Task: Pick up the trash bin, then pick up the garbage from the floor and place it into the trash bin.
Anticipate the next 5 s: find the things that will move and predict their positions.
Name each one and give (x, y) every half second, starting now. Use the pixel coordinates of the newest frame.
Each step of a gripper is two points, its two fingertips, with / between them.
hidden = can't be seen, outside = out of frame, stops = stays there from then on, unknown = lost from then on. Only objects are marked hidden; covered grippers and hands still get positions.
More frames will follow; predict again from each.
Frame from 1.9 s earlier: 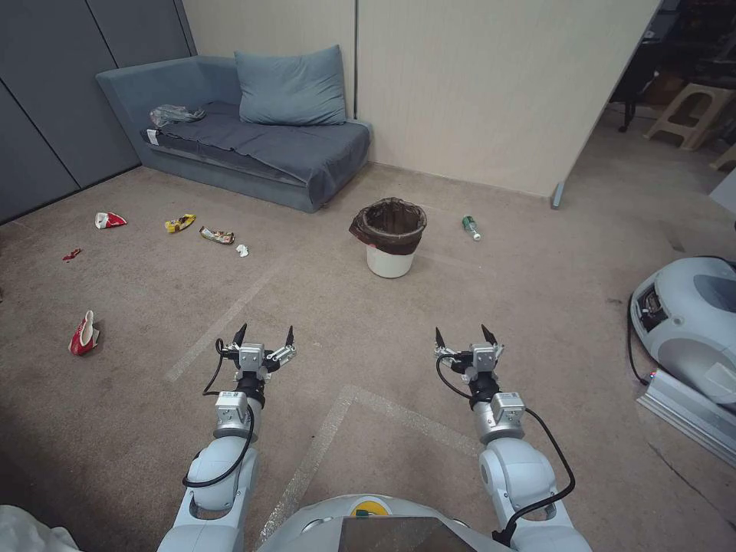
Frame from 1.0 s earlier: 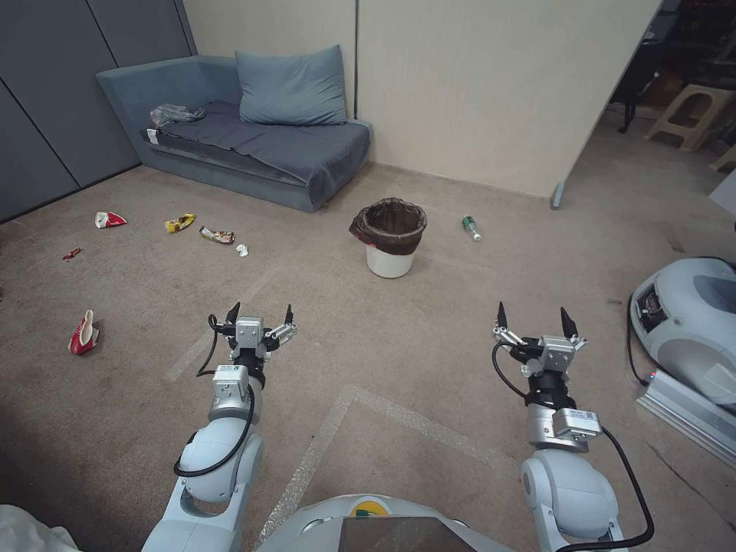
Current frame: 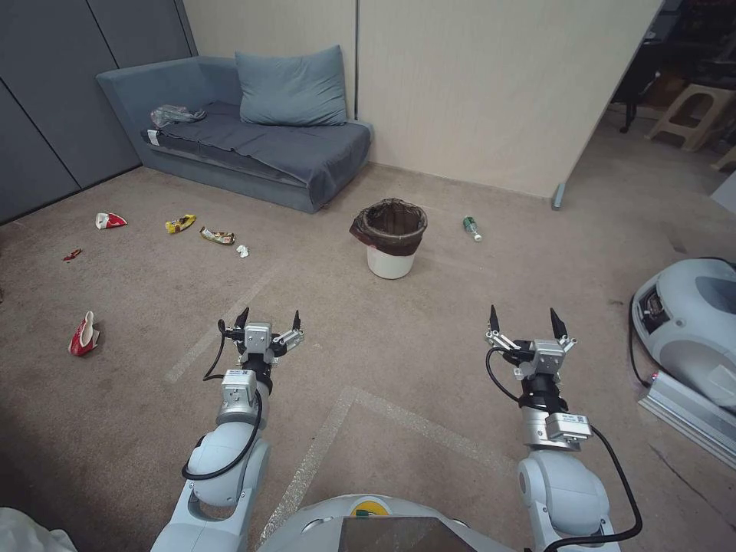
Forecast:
white trash bin with dark liner: (391, 238) (392, 253) (399, 293) (403, 317) (406, 336) stops
plastic bottle with green label: (471, 228) (477, 240) (493, 270) (502, 287) (509, 301) stops
crumpled white tissue: (243, 251) (235, 266) (219, 302) (210, 324) (202, 340) stops
robot's left gripper: (251, 308)/(300, 310) (258, 307)/(306, 310) (262, 307)/(310, 311) (268, 309)/(315, 313) (300, 303)/(345, 309) (325, 289)/(362, 291) (338, 285)/(372, 285) (349, 287)/(381, 284) (351, 300)/(383, 298) (350, 315)/(380, 312) (368, 319)/(384, 319)

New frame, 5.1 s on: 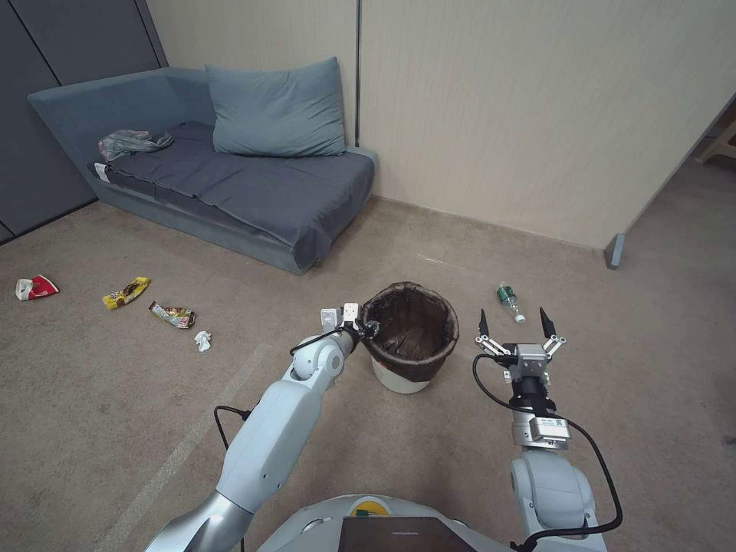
white trash bin with dark liner: (408, 336) (407, 339) (393, 332) (365, 309) (352, 314) (355, 318) (357, 321) (358, 324) (357, 329) stops
plastic bottle with green label: (509, 301) (512, 302) (509, 300) (509, 301) (510, 304) (517, 319) (532, 348) hidden (535, 352) stops
crumpled white tissue: (202, 340) (205, 340) (201, 340) (202, 340) (201, 344) (192, 363) (177, 399) stops
robot's left gripper: (370, 319)/(384, 319) (377, 324)/(378, 324) (367, 322)/(368, 322) (323, 286)/(325, 286) (305, 292)/(306, 292) (309, 295)/(310, 295) (310, 297)/(311, 297) (311, 299)/(312, 299) (311, 303)/(312, 303) (312, 307)/(314, 307) (314, 309)/(315, 309)
robot's right gripper: (545, 310)/(488, 309) (542, 309)/(485, 309) (551, 304)/(493, 301) (549, 305)/(491, 302) (553, 309)/(496, 304) (556, 308)/(499, 302) (558, 308)/(500, 302) (560, 301)/(501, 297) (555, 292)/(507, 291) (581, 317)/(541, 323) (589, 337)/(549, 341)

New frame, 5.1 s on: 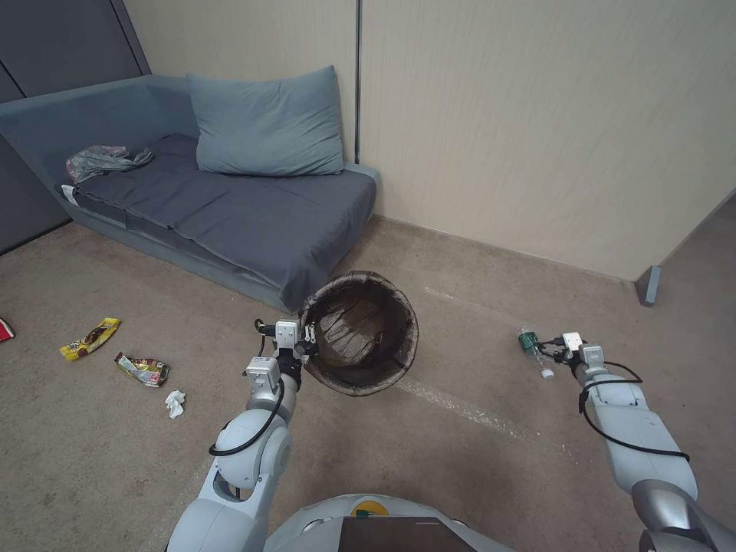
white trash bin with dark liner: (359, 334) (359, 337) (358, 341) (358, 344) (358, 346) (359, 348) (365, 351) (370, 352) stops
plastic bottle with green label: (535, 352) (535, 352) (534, 351) (531, 349) (525, 339) (519, 329) (472, 290) (423, 277) (387, 315) (364, 341) (359, 350)
robot's left gripper: (314, 309)/(315, 309) (314, 312)/(316, 312) (313, 315)/(315, 315) (314, 318)/(316, 318) (315, 321)/(316, 321) (315, 322)/(317, 322) (319, 325)/(321, 325) (327, 326)/(329, 326) stops
robot's right gripper: (584, 339)/(545, 342) (561, 348)/(526, 347) (562, 355)/(526, 350) (541, 357)/(511, 351) (527, 353)/(515, 351) (527, 345)/(517, 342) (486, 266)/(476, 268) (388, 305)/(379, 315) (371, 339)/(362, 350) (377, 337)/(357, 361) (387, 323)/(356, 357)

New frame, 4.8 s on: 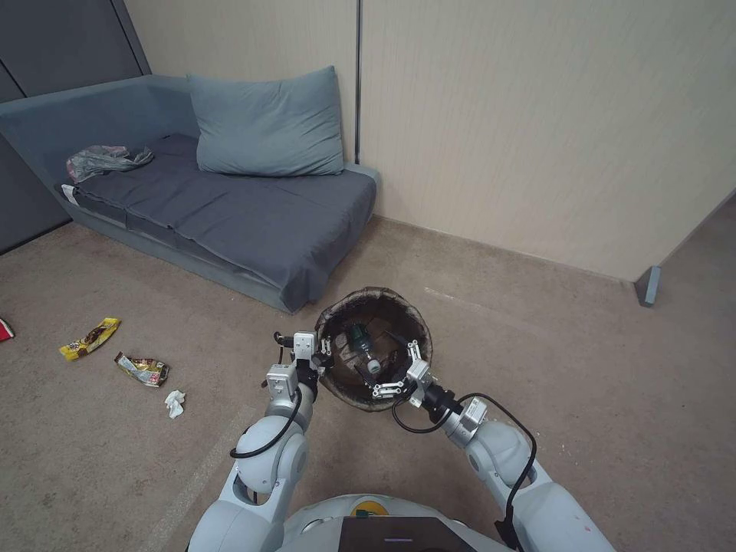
white trash bin with dark liner: (374, 350) (371, 347) (361, 344) (355, 342) (354, 342) (353, 342) (353, 342) (352, 341) stops
plastic bottle with green label: (362, 346) (355, 355) (346, 352) (340, 349) (340, 349) (339, 348) stops
crumpled white tissue: (175, 404) (175, 404) (177, 402) (196, 392) (239, 369) (266, 355) hidden hidden (424, 339) (431, 343) (435, 364)
robot's left gripper: (330, 324)/(332, 324) (328, 323)/(330, 323) (316, 320)/(317, 320) (312, 319)/(313, 319) (309, 319)/(310, 319) stops
robot's right gripper: (385, 333)/(356, 367) (457, 264)/(409, 285) (526, 299)/(475, 303) (520, 312)/(471, 314) (521, 305)/(472, 307) (523, 301)/(474, 302) stops

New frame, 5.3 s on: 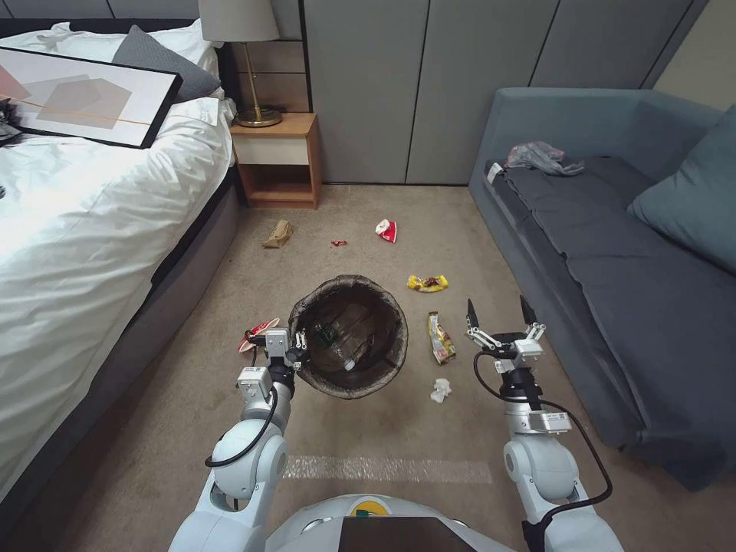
robot's right gripper: (522, 297)/(472, 300) (522, 297)/(472, 301) (522, 297)/(472, 301) (522, 297)/(472, 301) (522, 296)/(472, 301) (522, 296)/(472, 301) (522, 296)/(472, 301) (522, 297)/(472, 301) (509, 295)/(463, 298) (499, 296)/(456, 299) (498, 296)/(455, 299)

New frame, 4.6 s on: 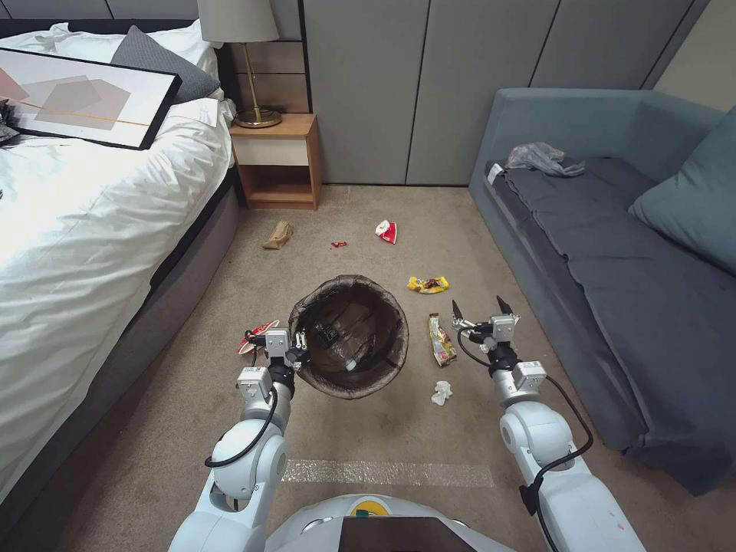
crumpled white tissue: (442, 393) (442, 393) (442, 393) (442, 393) (442, 393) (442, 393) (442, 393) (442, 393) (442, 393) (446, 393) (453, 348)
robot's right gripper: (499, 296)/(456, 299) (498, 296)/(455, 299) (479, 298)/(440, 303) (454, 349)/(421, 355) (458, 370)/(424, 377) (459, 378)/(425, 385) (460, 386)/(427, 391) (457, 382)/(426, 386) (450, 387)/(436, 389) (448, 396)/(448, 396) (457, 362)/(457, 362)

